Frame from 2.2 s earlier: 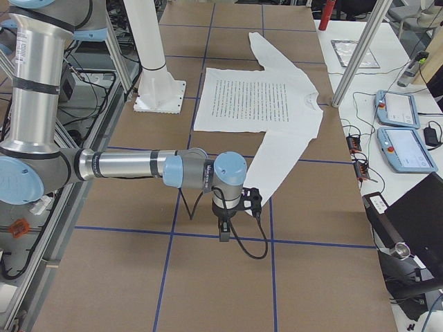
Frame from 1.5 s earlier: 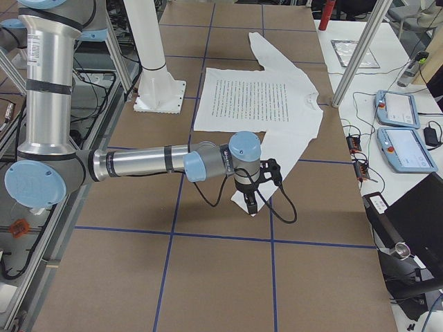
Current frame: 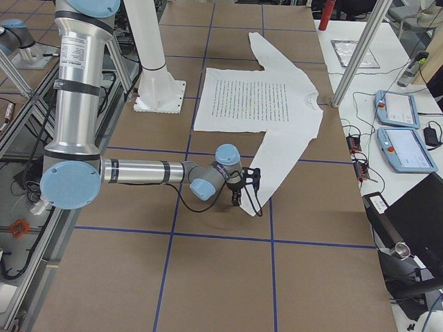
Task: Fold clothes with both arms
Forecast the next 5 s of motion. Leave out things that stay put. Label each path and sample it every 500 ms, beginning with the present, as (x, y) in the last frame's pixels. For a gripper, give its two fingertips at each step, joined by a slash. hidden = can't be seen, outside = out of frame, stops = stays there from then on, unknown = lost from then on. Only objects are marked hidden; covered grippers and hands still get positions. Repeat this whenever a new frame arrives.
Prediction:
white long-sleeved shirt: (267, 111) (267, 111) (267, 111) (267, 111) (267, 111) (266, 108) (265, 105) (264, 102) (263, 100) (262, 98) (261, 97)
robot's right gripper: (241, 188)/(240, 204) (239, 194)/(237, 207) (237, 198)/(236, 206) (237, 200)/(237, 205) (239, 198)/(239, 198) (251, 169)/(251, 169) (273, 118)/(273, 118) (287, 78)/(287, 78) (290, 55)/(290, 55) (283, 52)/(283, 52) (271, 63)/(271, 64)

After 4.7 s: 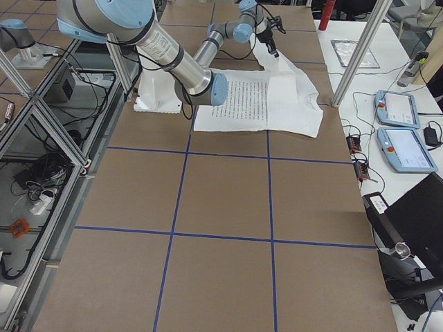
robot's left gripper: outside outside outside (256, 2)/(253, 8) (253, 11)/(251, 17) (251, 23)/(249, 29) (251, 27)/(250, 33) (251, 31)/(250, 37) (250, 34)/(249, 39) stops
robot's right gripper: (277, 57)/(277, 57) (269, 62)/(270, 67) (271, 62)/(272, 72) (278, 77)/(280, 88) (280, 102)/(287, 115) (278, 113)/(286, 127) stops

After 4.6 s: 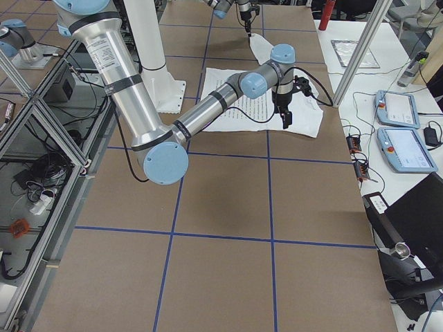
robot's left gripper: (250, 37)/(250, 38) (252, 36)/(252, 37) (260, 39)/(260, 39) (270, 46)/(270, 46) (274, 64)/(274, 65) (263, 82)/(263, 82) (254, 95)/(255, 96) (251, 86)/(252, 89) (250, 67)/(248, 71) (251, 59)/(248, 64) (251, 58)/(248, 63)
robot's right gripper: (278, 114)/(285, 128) (277, 113)/(285, 127) (277, 113)/(284, 127) (276, 113)/(284, 127) (276, 113)/(284, 127) (276, 113)/(284, 127) (276, 113)/(284, 128) (272, 107)/(278, 121) (262, 98)/(265, 111) (262, 96)/(262, 106) (262, 101)/(263, 110)

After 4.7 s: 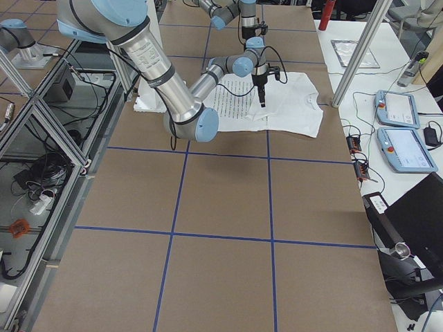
robot's left gripper: (251, 59)/(248, 63) (251, 58)/(248, 63) (251, 58)/(248, 63) (251, 58)/(248, 63) (250, 58)/(247, 63) (242, 53)/(241, 58) (225, 55)/(224, 60) (212, 65)/(213, 70) (211, 68)/(212, 72) (208, 70)/(208, 73) (207, 71)/(207, 73)
robot's right gripper: (263, 98)/(263, 107) (262, 105)/(262, 113) (260, 113)/(262, 120) (261, 126)/(266, 131) (260, 124)/(266, 131) (239, 113)/(240, 123) (214, 112)/(212, 124) (206, 112)/(204, 124) stops

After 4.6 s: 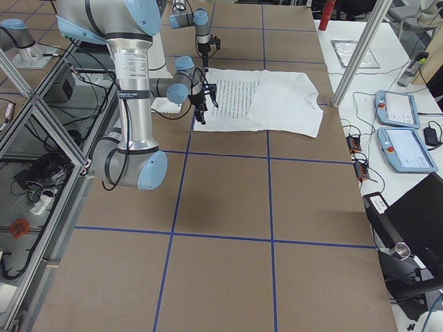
white long-sleeved shirt: (259, 102) (259, 102) (259, 102) (259, 102) (259, 102) (259, 102) (259, 102) (253, 99) (247, 96) (247, 95) (257, 98)
robot's left gripper: (207, 70)/(207, 73) (207, 71)/(207, 73) (207, 71)/(207, 72) (207, 71)/(207, 71) (207, 71)/(207, 71) (207, 71)/(207, 71) (207, 71)/(207, 71) (206, 69)/(206, 69) (198, 52)/(198, 52) (205, 39)/(205, 39) (232, 32)/(232, 32)
robot's right gripper: (206, 112)/(204, 124) (206, 112)/(204, 124) (205, 113)/(203, 125) (203, 118)/(201, 129) (200, 123)/(199, 129) (198, 124)/(198, 131) (198, 127)/(198, 130) (199, 126)/(199, 126) (190, 108)/(190, 108) (194, 94)/(194, 94) (223, 86)/(223, 86)

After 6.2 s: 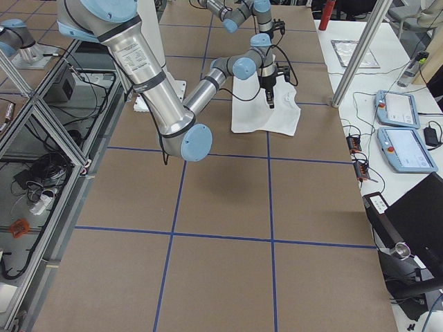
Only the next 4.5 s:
white long-sleeved shirt: (264, 101) (265, 101) (266, 102) (266, 102) (266, 102) (266, 102) (266, 102) (266, 102) (264, 98) (261, 91)
robot's left gripper: (270, 58)/(270, 58) (278, 64)/(278, 64) (280, 67)/(280, 67) (273, 59)/(274, 66) (256, 58)/(256, 65) (247, 66)/(247, 72) (244, 70)/(244, 74) (243, 73)/(243, 75) (244, 69)/(244, 69) (264, 50)/(264, 50)
robot's right gripper: (272, 108)/(272, 108) (285, 114)/(285, 114) (287, 119)/(287, 119) (286, 114)/(287, 122) (284, 109)/(286, 120) stops

